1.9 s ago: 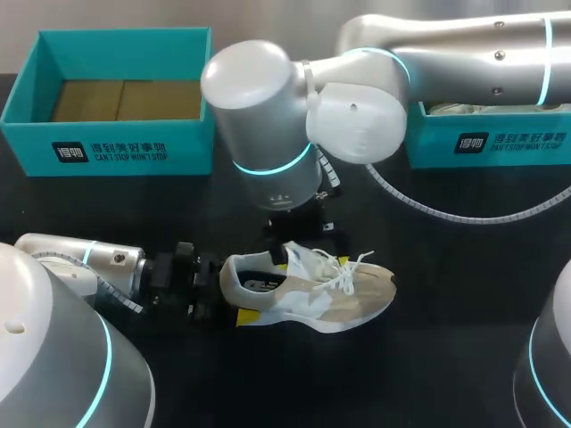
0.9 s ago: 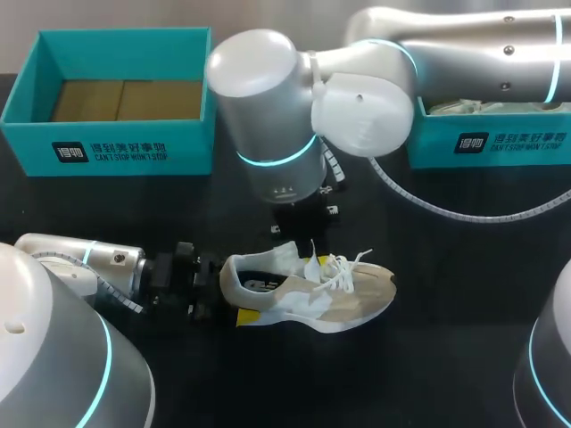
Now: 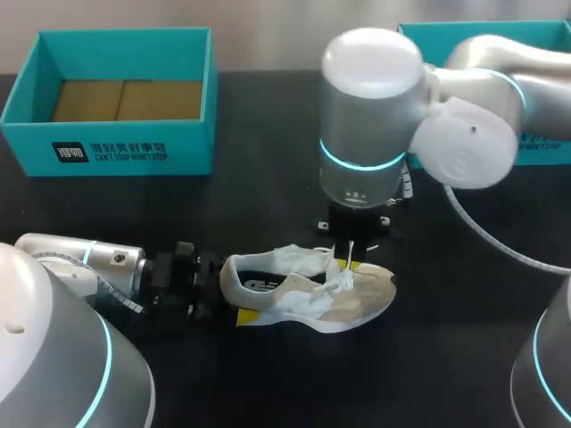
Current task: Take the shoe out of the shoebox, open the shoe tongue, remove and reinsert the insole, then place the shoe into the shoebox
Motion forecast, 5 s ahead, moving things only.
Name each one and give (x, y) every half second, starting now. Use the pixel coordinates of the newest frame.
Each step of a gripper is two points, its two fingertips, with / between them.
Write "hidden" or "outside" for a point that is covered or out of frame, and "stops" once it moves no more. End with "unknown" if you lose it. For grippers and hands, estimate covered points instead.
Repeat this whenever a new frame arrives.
robot's right gripper: (347, 271)/(348, 271) (356, 275)/(358, 276) (369, 280)/(370, 280) (362, 282)/(381, 286) (370, 265)/(403, 270) (364, 236)/(399, 230) (336, 221)/(352, 210) (303, 222)/(303, 222) (289, 223)/(289, 223) (252, 239)/(252, 239) (236, 256)/(236, 256)

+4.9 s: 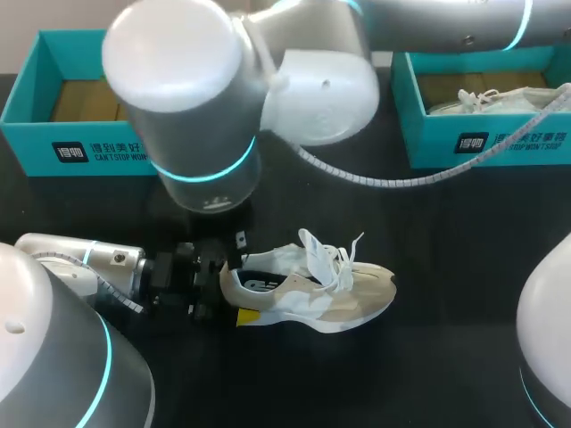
robot's right gripper: (239, 248)/(239, 248) (241, 275)/(241, 275) (250, 275)/(250, 275) (265, 282)/(265, 282) (267, 281)/(267, 281) (271, 282)/(271, 282) (284, 288)/(284, 288) (297, 286)/(297, 286) (297, 293)/(299, 279) (294, 306)/(297, 291) (298, 311)/(300, 301)

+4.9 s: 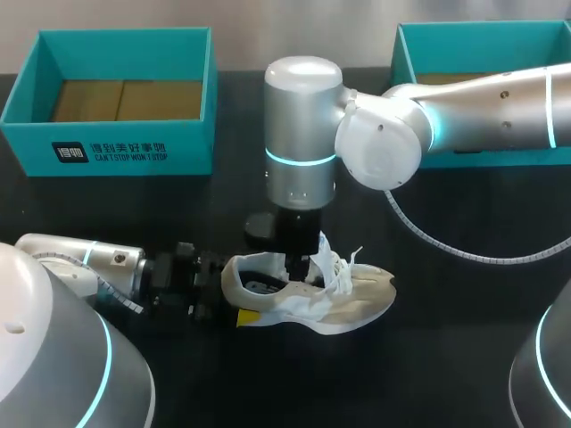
black insole with white logo: (304, 292) (305, 292) (306, 292) (309, 291) (311, 288) (310, 285) (305, 282) (299, 280) (290, 277) (281, 274) (275, 273)
robot's right gripper: (297, 312)/(299, 299) (300, 309)/(300, 308) (304, 304)/(304, 303) (312, 297)/(312, 296) (320, 291)/(320, 291) (321, 287)/(321, 287) (310, 276)/(310, 276) (312, 278)/(312, 278) (305, 273)/(304, 273) (283, 266)/(283, 266) (270, 267)/(264, 260)

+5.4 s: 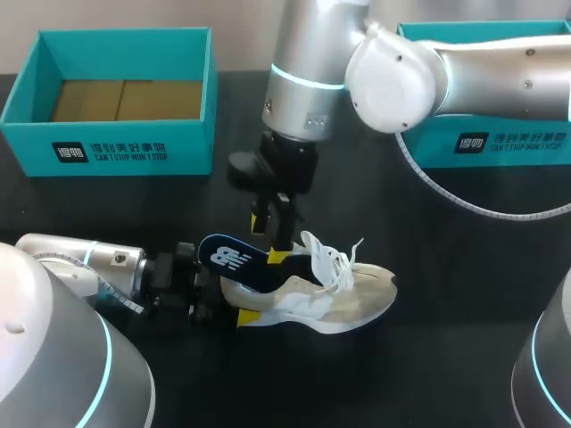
robot's right gripper: (274, 267)/(259, 242) (281, 267)/(267, 234) (263, 260)/(263, 228) (261, 273)/(266, 242) (264, 284)/(267, 252) (260, 291)/(263, 261) (261, 296)/(262, 268) (258, 299)/(258, 278) (255, 291)/(256, 279) (261, 283)/(261, 274) (257, 277)/(257, 275)

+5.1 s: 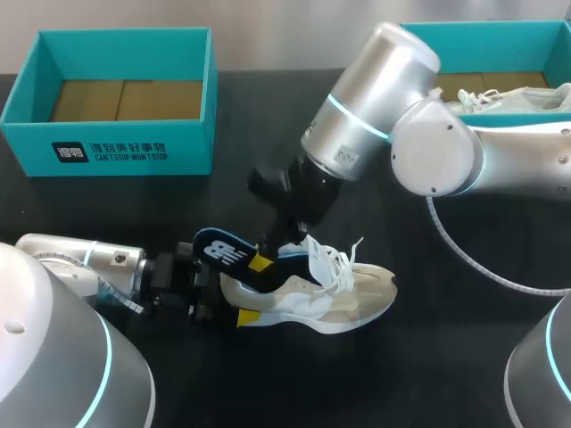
black insole with white logo: (266, 267) (255, 252) (244, 236) (234, 204) (239, 192) (267, 150) (308, 126) (357, 107) (374, 105) (391, 124) (409, 145)
robot's right gripper: (255, 275)/(255, 273) (238, 252)/(238, 251) (232, 243)/(232, 242) (212, 208)/(212, 206) (226, 194)/(225, 192) (244, 142)/(244, 141) (295, 130)/(295, 128) (346, 95)/(346, 94) (363, 97)/(363, 96) (381, 117)/(381, 116) (403, 137)/(403, 136)

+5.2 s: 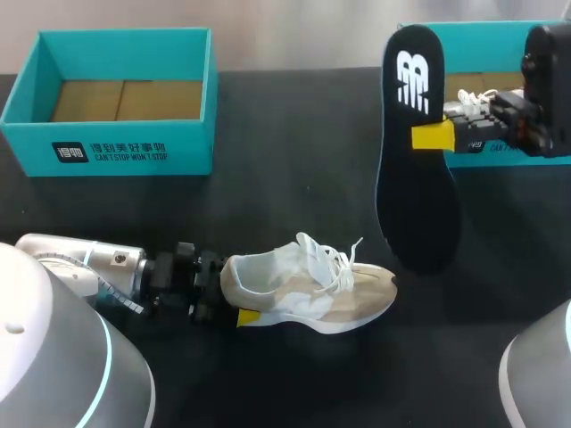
robot's left gripper: (263, 281)/(259, 318) (263, 282)/(258, 321) (248, 280)/(243, 320) (223, 273)/(217, 314) (206, 261)/(202, 305) (207, 254)/(202, 300) (216, 245)/(210, 289) (222, 247)/(222, 295) (240, 235)/(240, 282) (262, 230)/(261, 275) (280, 242)/(281, 283)

